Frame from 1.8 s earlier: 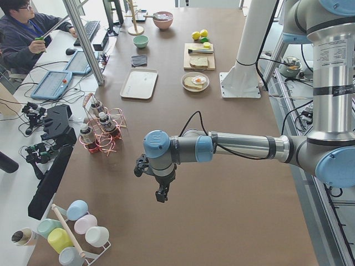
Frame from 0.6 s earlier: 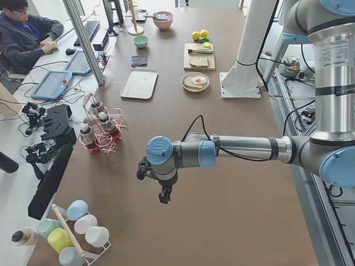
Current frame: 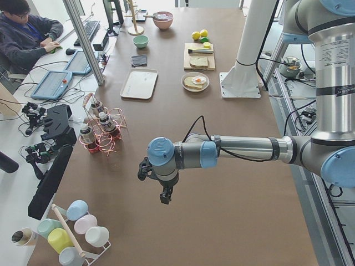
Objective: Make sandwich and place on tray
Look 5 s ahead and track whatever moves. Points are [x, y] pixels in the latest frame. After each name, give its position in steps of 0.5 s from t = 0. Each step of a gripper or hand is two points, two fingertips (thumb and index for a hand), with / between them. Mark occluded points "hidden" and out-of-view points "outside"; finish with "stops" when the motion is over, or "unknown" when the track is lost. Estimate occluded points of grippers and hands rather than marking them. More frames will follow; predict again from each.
hand on the left: [55, 43]/[60, 45] [44, 34]/[47, 37] stops
robot's left gripper: [169, 199]/[176, 180] [167, 198]/[174, 178] [166, 196]/[173, 177] [148, 181]/[159, 164] [133, 154]/[144, 139] [138, 135]/[146, 121] [152, 120]/[156, 105] [165, 107]/[167, 94] [167, 103]/[169, 90] stops
robot's right gripper: [186, 7]/[186, 2] [186, 7]/[185, 2] [185, 8]/[185, 4] [179, 6]/[178, 1] [175, 5]/[171, 1] [173, 15]/[172, 11] [179, 34]/[179, 31] [192, 51]/[192, 47] [202, 58]/[201, 55] [203, 59]/[203, 57] [203, 60]/[203, 58]

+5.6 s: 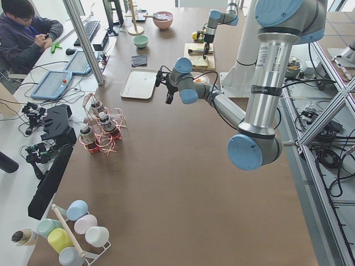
plain bread slice: [199, 62] [197, 60] [196, 58] [195, 59] [194, 64] [194, 68] [195, 73] [196, 77] stops
robot's left gripper: [167, 103]/[169, 90] [166, 103]/[169, 90] [166, 103]/[169, 90] [166, 102]/[169, 89] [166, 101]/[169, 88] [166, 100]/[168, 88] [166, 100]/[168, 87] [165, 99]/[168, 87] [165, 99]/[168, 86] [171, 98]/[175, 85] [183, 95]/[184, 83]
robot's right gripper: [203, 60]/[203, 59] [203, 61]/[203, 60] [201, 58]/[201, 58] [199, 53]/[199, 53] [198, 59]/[198, 59] [198, 69]/[198, 69] [198, 74]/[198, 74] [200, 76]/[200, 75] [199, 75]/[199, 73] [188, 67]/[188, 62] [170, 50]/[170, 44]

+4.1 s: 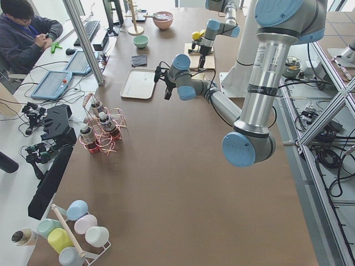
plain bread slice: [195, 79] [195, 79] [195, 79] [195, 79] [195, 79] [195, 79] [194, 79] [193, 78] [191, 77] [175, 75] [158, 74]
round beige plate: [195, 82] [195, 82] [195, 82] [195, 82] [195, 82] [195, 82] [195, 82] [194, 80] [192, 79] [176, 78] [159, 76]
bread slice with fried egg: hidden hidden hidden [195, 82] [195, 82] [195, 82] [194, 82] [193, 81] [191, 80] [175, 78] [159, 76]
robot's left gripper: [166, 98]/[168, 86] [174, 97]/[177, 85] [186, 94]/[186, 82] [193, 95]/[192, 83] [195, 96]/[194, 86] [194, 94]/[194, 89] [194, 94]/[194, 90] [194, 92]/[194, 92] [191, 89]/[191, 89] [180, 85]/[180, 85] [160, 83]/[160, 83]
robot's right gripper: [198, 74]/[197, 71] [183, 63]/[183, 58] [166, 46]/[166, 40] [163, 36]/[163, 30] [163, 34]/[163, 28] [163, 34]/[162, 28] [163, 34]/[162, 27] [163, 32]/[163, 26] [167, 22]/[165, 16] [171, 8]/[169, 3] [176, 2]/outside

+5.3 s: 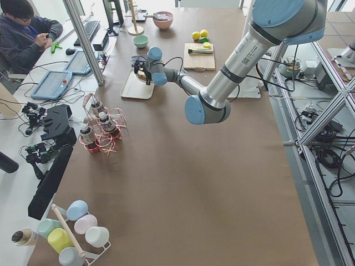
plain bread slice: [148, 73] [141, 74] [138, 76] stops
round beige plate: [149, 75] [142, 77] [140, 79] stops
bread slice with fried egg: [149, 75] [142, 77] [139, 79] stops
robot's left gripper: [147, 84]/[148, 84] [137, 86]/[137, 86] [136, 86]/[137, 86] [135, 88]/[137, 80] [138, 89]/[141, 78] [145, 108]/[149, 95] [153, 142]/[160, 127] [157, 168]/[165, 151] [162, 186]/[170, 168] [171, 196]/[176, 176] [173, 200]/[177, 180]
robot's right gripper: [178, 2]/outside [180, 2]/outside [181, 2]/outside [182, 3]/outside [184, 5]/[183, 0] stops

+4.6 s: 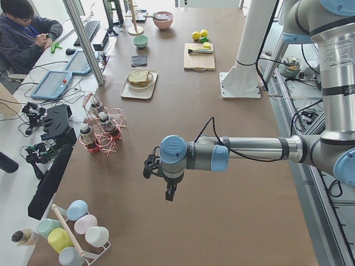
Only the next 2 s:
hand on the left: [45, 34]/[48, 36] [45, 34]/[48, 36] [45, 34]/[48, 36] [43, 36]/[46, 37] [37, 39]/[39, 41]
hand on the right: [46, 40]/[44, 45] [46, 40]/[44, 45] [46, 40]/[44, 45] [49, 39]/[48, 43] [57, 35]/[60, 37]

